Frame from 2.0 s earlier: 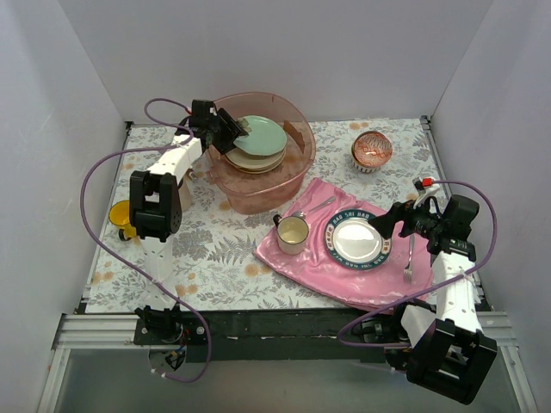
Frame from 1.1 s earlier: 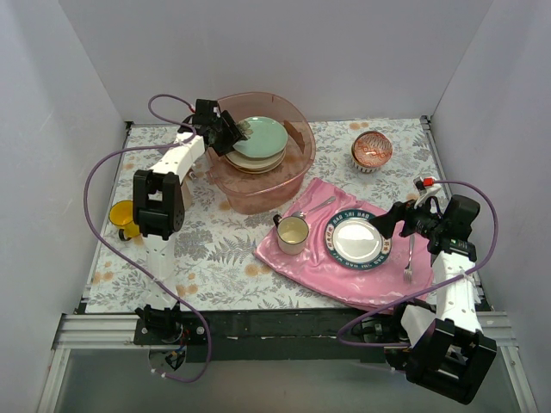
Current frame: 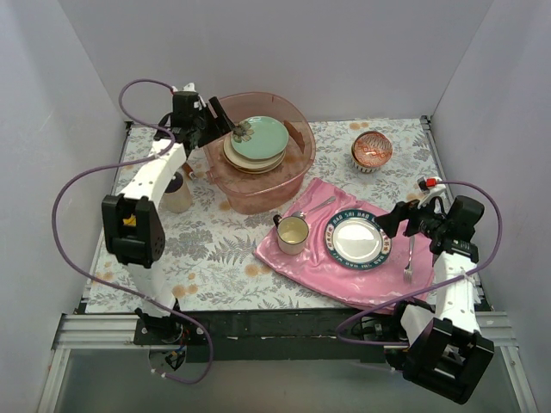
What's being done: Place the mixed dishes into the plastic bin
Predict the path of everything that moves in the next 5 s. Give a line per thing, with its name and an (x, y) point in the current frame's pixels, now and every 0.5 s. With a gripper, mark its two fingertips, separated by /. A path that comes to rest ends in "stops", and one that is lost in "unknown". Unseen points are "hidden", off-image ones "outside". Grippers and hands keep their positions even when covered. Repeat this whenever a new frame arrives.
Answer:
robot's left gripper: (216, 136)/(233, 126) (187, 157)/(215, 149) (188, 197)/(215, 195) stops
robot's right gripper: (376, 217)/(398, 209) (379, 216)/(402, 207) (385, 207)/(407, 196) (388, 175)/(410, 160) (372, 164)/(393, 145) (359, 175)/(376, 156) (360, 176)/(372, 160) (363, 174)/(371, 164) (367, 171)/(370, 166) stops

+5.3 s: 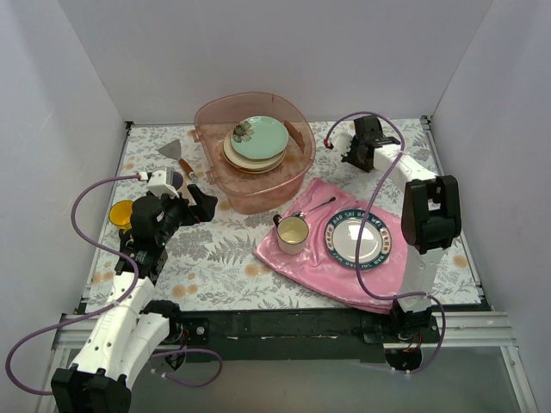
red patterned bowl: hidden hidden (372, 168) (372, 189) (371, 209) (369, 217) (365, 219) (362, 220) (359, 223) stops
robot's left gripper: (188, 200)/(215, 197) (191, 200)/(218, 198) (213, 202)/(232, 199) (251, 200)/(267, 198) (296, 211)/(322, 213) (320, 210)/(352, 217) (334, 210)/(356, 216) (340, 212)/(346, 213) (338, 211)/(342, 212) (332, 207)/(341, 212) (330, 206)/(345, 217)
robot's right gripper: (366, 164)/(366, 164) (371, 156)/(371, 156) (369, 179)/(369, 179) (372, 211)/(372, 211) (373, 230)/(373, 230) (371, 237)/(371, 237) (370, 234)/(370, 234) (366, 237)/(366, 237) (361, 241)/(361, 240) (355, 242)/(355, 242) (354, 239)/(354, 239)

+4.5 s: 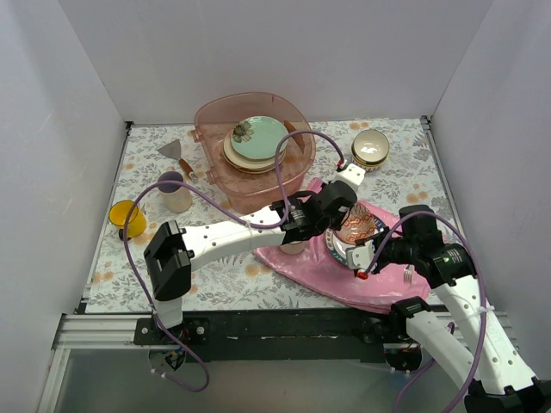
red patterned bowl: (356, 223) (356, 222) (356, 221) (355, 219) (325, 215) (295, 180) (271, 143) (275, 145) (278, 156) (280, 165) (283, 171)
robot's left gripper: (334, 208)/(340, 211) (331, 207)/(345, 216) (328, 206)/(343, 217) (338, 205)/(340, 207) (309, 211)/(312, 212) (286, 181)/(289, 182) (253, 139)/(256, 138) (262, 146)/(264, 145) (267, 158)/(269, 157) (270, 167)/(272, 167) (274, 175)/(277, 174)
robot's right gripper: (355, 243)/(355, 242) (354, 239)/(354, 239) (354, 240)/(353, 239) (352, 240)/(352, 240) (347, 253)/(347, 224) (343, 237)/(355, 205) (340, 215)/(355, 199) (358, 213)/(369, 203) stops

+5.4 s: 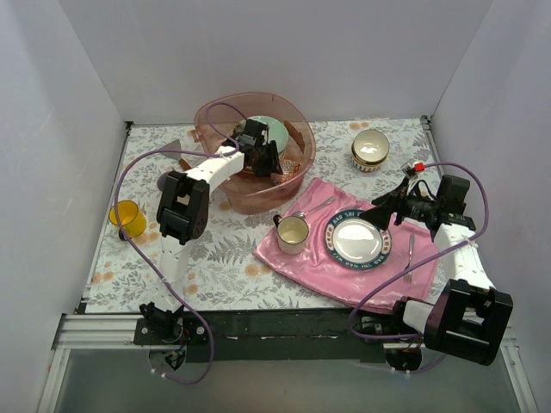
robot's left gripper: (272, 175)/(281, 173) (268, 174)/(285, 170) (253, 156)/(278, 152) (215, 177)/(244, 175) (201, 204)/(230, 204) (198, 201)/(228, 202) stops
robot's right gripper: (360, 213)/(372, 201) (361, 212)/(372, 201) (362, 212)/(374, 200) (366, 213)/(381, 200) (367, 173)/(385, 163) (351, 163)/(365, 155) (355, 153)/(364, 148) (353, 153)/(361, 149) (353, 152)/(359, 150) (357, 149)/(357, 149) (361, 150)/(361, 150)

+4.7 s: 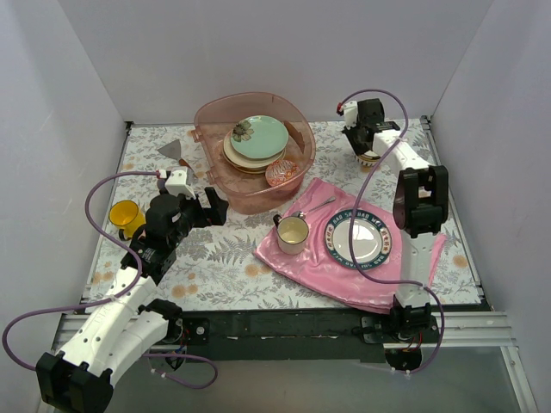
cream bowl with dark exterior: (371, 144) (370, 143) (367, 153) (361, 178) (356, 199) (355, 203) (352, 208) (343, 210) (323, 201) (301, 180) (279, 152)
robot's left gripper: (197, 201)/(227, 201) (196, 201)/(226, 201) (200, 199)/(228, 197) (251, 210)/(265, 203) (305, 206)/(326, 193) (322, 206)/(342, 197) (327, 211)/(330, 210) (323, 215)/(325, 215) (308, 208)/(310, 207) (283, 185)/(285, 185) (263, 160)/(265, 159)
robot's right gripper: (358, 150)/(358, 150) (361, 148)/(361, 148) (357, 164)/(357, 164) (356, 199)/(356, 199) (358, 220)/(358, 220) (357, 224)/(357, 224) (355, 227)/(355, 227) (347, 232)/(346, 231) (341, 232)/(341, 212) (346, 223)/(350, 202) (353, 228)/(360, 212)

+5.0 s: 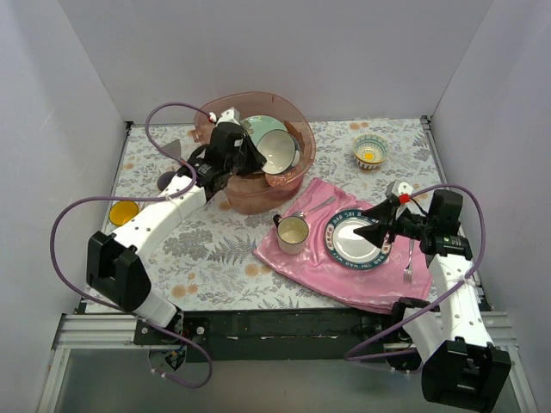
cream bowl with dark exterior: (279, 151) (278, 145) (280, 154) (282, 163) (282, 168) stops
robot's left gripper: (263, 160)/(265, 159) (265, 151)/(267, 151) (268, 158)/(270, 157) (266, 168)/(268, 168) (265, 172)/(268, 171) (261, 167)/(275, 166) (246, 152)/(275, 149) (218, 173)/(247, 172) (207, 203)/(236, 205) (205, 203)/(234, 205) (202, 203)/(232, 204)
robot's right gripper: (353, 228)/(360, 212) (355, 225)/(364, 209) (355, 225)/(364, 209) (356, 225)/(364, 209) (356, 225)/(365, 208) (356, 225)/(365, 208) (359, 223)/(369, 207) (362, 222)/(373, 207) (365, 200)/(376, 186) (353, 174)/(365, 163) (349, 162)/(362, 154)

